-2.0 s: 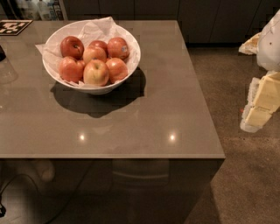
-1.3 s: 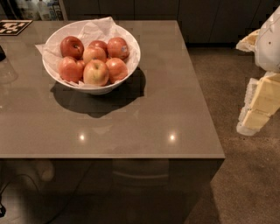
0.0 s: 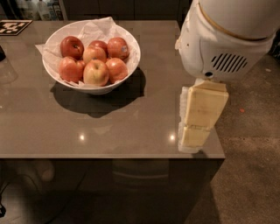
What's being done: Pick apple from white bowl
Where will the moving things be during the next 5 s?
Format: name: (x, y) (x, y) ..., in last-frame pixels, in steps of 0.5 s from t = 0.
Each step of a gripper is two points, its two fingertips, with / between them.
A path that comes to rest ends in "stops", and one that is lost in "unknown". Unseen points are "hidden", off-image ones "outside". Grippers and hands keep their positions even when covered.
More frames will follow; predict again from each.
robot gripper: (189, 150)/(177, 46) (146, 119)/(141, 24) (114, 94)/(113, 9) (110, 90)/(111, 10) (107, 87)/(108, 17) (107, 91)/(109, 31) (98, 93)/(101, 37) (95, 96)/(98, 42) (96, 96)/(100, 43) (96, 96)/(102, 45) (94, 99)/(101, 49)

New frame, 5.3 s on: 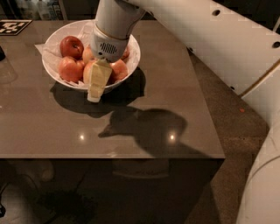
yellow-red apple: (96, 73) (94, 74) (90, 78) stops
robot gripper: (93, 100)/(101, 51) (94, 91)/(98, 65) (94, 85)/(97, 74) (94, 85)/(97, 74) (96, 76)/(98, 68) (101, 63)/(102, 58) (104, 59)/(105, 54) (103, 59)/(105, 54) (101, 69)/(107, 43) (97, 79)/(109, 29) (95, 75)/(106, 21)

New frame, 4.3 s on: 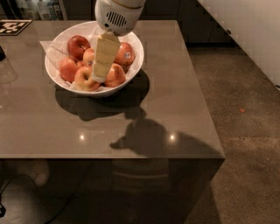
robot gripper: (98, 80)/(109, 31) (96, 76)/(107, 24) (89, 61)/(101, 13) (81, 50)/(97, 8) (82, 56)/(102, 16) (84, 62)/(106, 24) (82, 67)/(105, 31) (82, 70)/(104, 40) (82, 70)/(103, 48) (82, 70)/(100, 51) (82, 70)/(100, 52)

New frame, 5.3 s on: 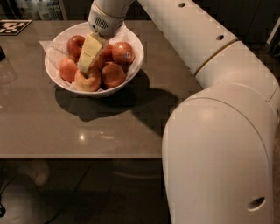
robot gripper: (82, 70)/(100, 52) (85, 64)/(98, 50) (90, 56)/(96, 48) (92, 52)/(95, 48) (92, 52)/(96, 47) (88, 58)/(100, 43) (78, 63)/(105, 31) (77, 62)/(107, 31) (75, 61)/(108, 31) (74, 66)/(114, 39) (79, 67)/(113, 46)

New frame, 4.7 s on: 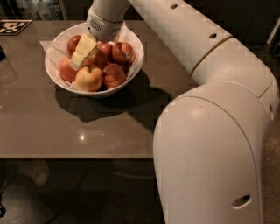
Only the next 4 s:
red-orange apple: (96, 59) (96, 59) (97, 58) (97, 57) (98, 56) (94, 50) (92, 43) (90, 33) (85, 15)
robot gripper: (74, 67)/(115, 42) (81, 67)/(112, 48) (85, 66)/(110, 50) (87, 65)/(109, 50) (87, 65)/(109, 50) (85, 57)/(103, 41) (82, 49)/(100, 33) (79, 38)/(98, 22) (73, 20)/(94, 3)

